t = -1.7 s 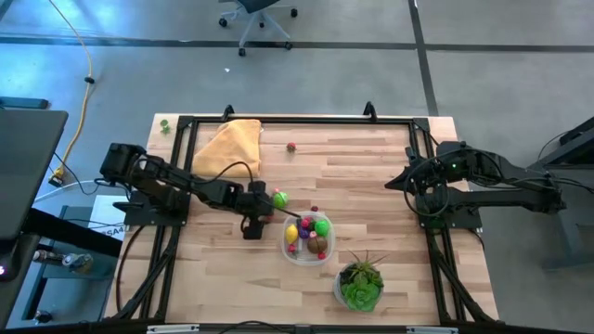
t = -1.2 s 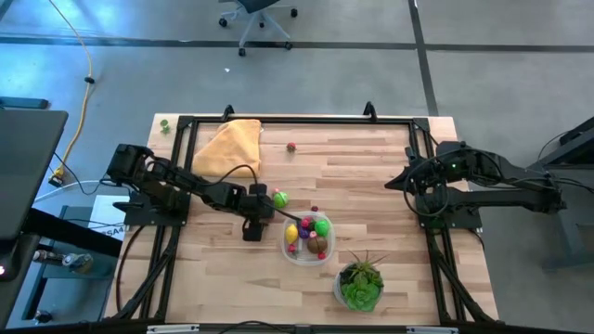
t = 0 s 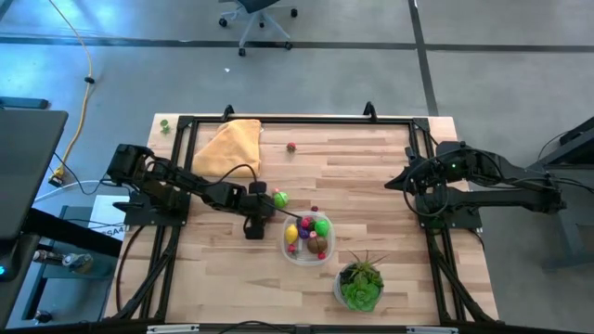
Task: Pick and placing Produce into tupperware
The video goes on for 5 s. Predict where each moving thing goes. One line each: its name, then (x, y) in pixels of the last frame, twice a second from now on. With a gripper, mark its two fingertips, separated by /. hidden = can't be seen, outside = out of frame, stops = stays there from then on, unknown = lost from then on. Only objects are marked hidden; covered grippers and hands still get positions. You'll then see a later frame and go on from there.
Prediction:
red toy strawberry: (270, 220) (274, 219) hidden hidden (301, 238) hidden hidden hidden (302, 254) stops
robot's left gripper: (271, 210)/(270, 219) (274, 213)/(273, 221) (276, 208)/(275, 216) (295, 217)/(292, 226) (303, 238)/(299, 245) (300, 244)/(295, 251) (300, 244)/(295, 251) (301, 242)/(294, 253) (299, 227)/(293, 237) (286, 191)/(281, 200) (280, 188)/(274, 196)

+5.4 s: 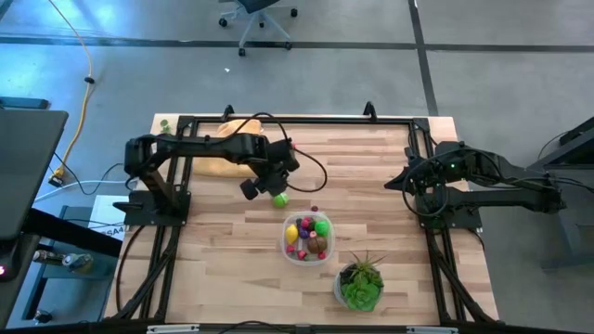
robot's left gripper: (283, 185)/(275, 190) (289, 187)/(281, 192) (288, 191)/(279, 197) (289, 193)/(274, 202) (290, 197)/(274, 204) stops

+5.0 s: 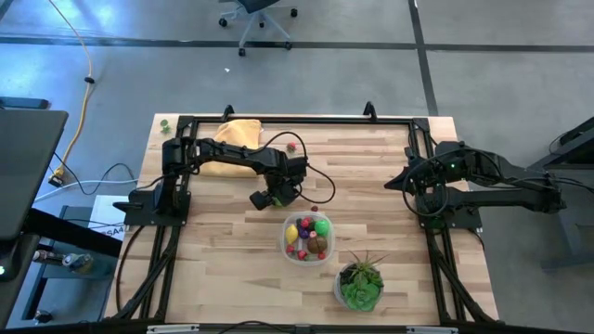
robot's left gripper: (286, 197)/(275, 205) (285, 197)/(275, 205) (286, 197)/(276, 205) (287, 196)/(275, 206) (286, 193)/(277, 208) (282, 190)/(280, 206) (282, 191)/(281, 206) (283, 192)/(282, 204) (285, 191)/(283, 203) (291, 180)/(286, 194) (301, 203)/(293, 218)

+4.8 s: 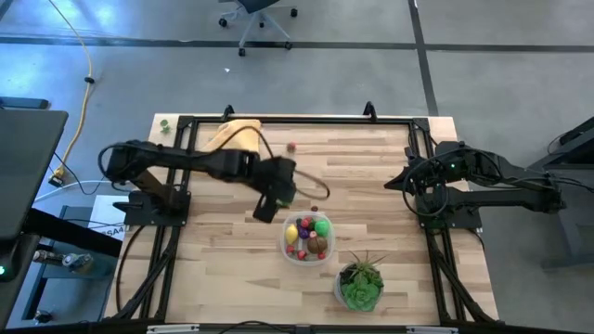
striped green toy watermelon: (283, 200) hidden hidden hidden hidden hidden hidden (299, 244) stops
robot's left gripper: (295, 189)/(288, 204) (306, 227)/(297, 241) (306, 241)/(296, 253) (306, 242)/(297, 254) (306, 240)/(296, 253) (308, 239)/(297, 254) (310, 229)/(297, 245) (298, 191)/(287, 208) (284, 184)/(277, 196) (277, 180)/(270, 191) (277, 183)/(269, 194)

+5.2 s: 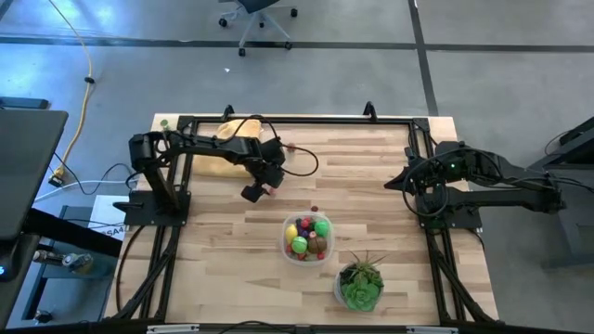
robot's left gripper: (277, 184)/(269, 194) (276, 186)/(268, 197) (277, 185)/(270, 195) (278, 188)/(271, 197) (278, 188)/(271, 196) (277, 189)/(272, 195) (277, 189)/(272, 195) (277, 189)/(272, 195) (277, 190)/(273, 194) (279, 185)/(276, 190) (293, 192)/(290, 197)

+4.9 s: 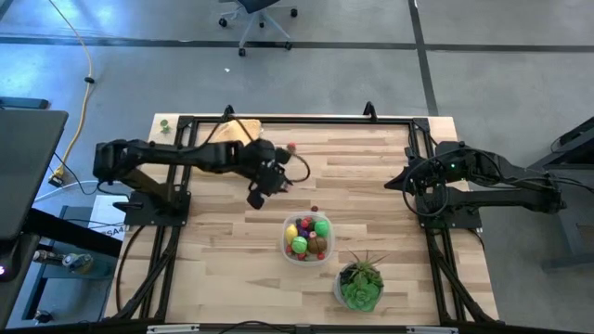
robot's left gripper: (291, 185)/(287, 190) (302, 219)/(298, 224) (301, 227)/(298, 233) (297, 228)/(293, 233) (298, 225)/(293, 233) (305, 215)/(300, 223) (302, 177)/(298, 186) (290, 141)/(285, 149) (290, 136)/(286, 143) (287, 134)/(289, 139) (293, 133)/(297, 137)

